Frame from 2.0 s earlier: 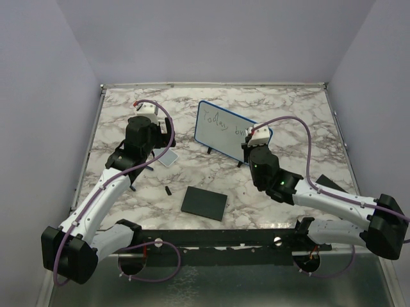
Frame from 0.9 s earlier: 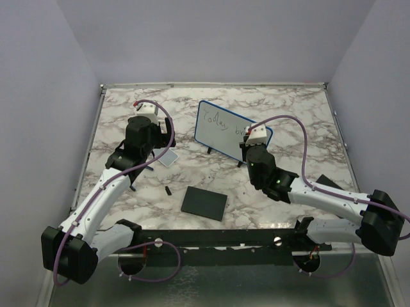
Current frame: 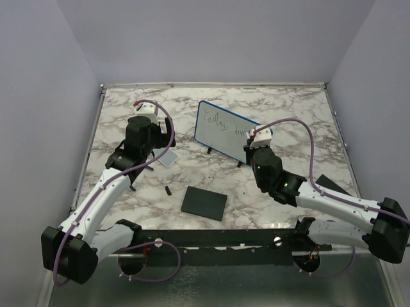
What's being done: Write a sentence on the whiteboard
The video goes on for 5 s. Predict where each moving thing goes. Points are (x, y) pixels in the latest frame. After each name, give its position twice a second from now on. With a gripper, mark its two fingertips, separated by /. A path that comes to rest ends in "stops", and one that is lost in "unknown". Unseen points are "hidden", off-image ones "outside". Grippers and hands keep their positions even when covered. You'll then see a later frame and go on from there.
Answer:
robot's right gripper: (250, 141)/(250, 141) (250, 142)/(251, 142) (249, 142)/(250, 141) (249, 144)/(250, 144) (249, 144)/(250, 144) (250, 143)/(251, 142) (253, 141)/(254, 141) (253, 145)/(253, 145) (253, 146)/(253, 146) (249, 146)/(250, 146) (255, 149)/(256, 149)

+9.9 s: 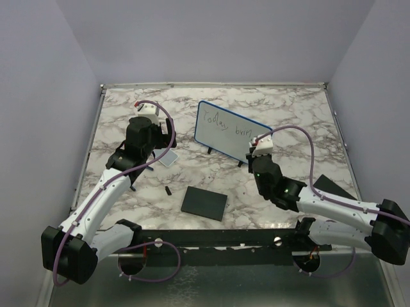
white marker pen: (252, 148) (261, 148) (265, 148) (264, 146) (263, 145) (264, 146) (264, 147) (264, 148) (263, 150) (259, 151) (248, 149)
robot's right gripper: (252, 150)/(253, 150) (261, 149)/(262, 149) (265, 149)/(266, 149) (265, 147)/(265, 147) (264, 147)/(265, 147) (263, 148)/(263, 148) (265, 150)/(266, 149) (263, 151)/(264, 151) (261, 150)/(262, 150) (260, 153)/(261, 153) (250, 152)/(251, 152)

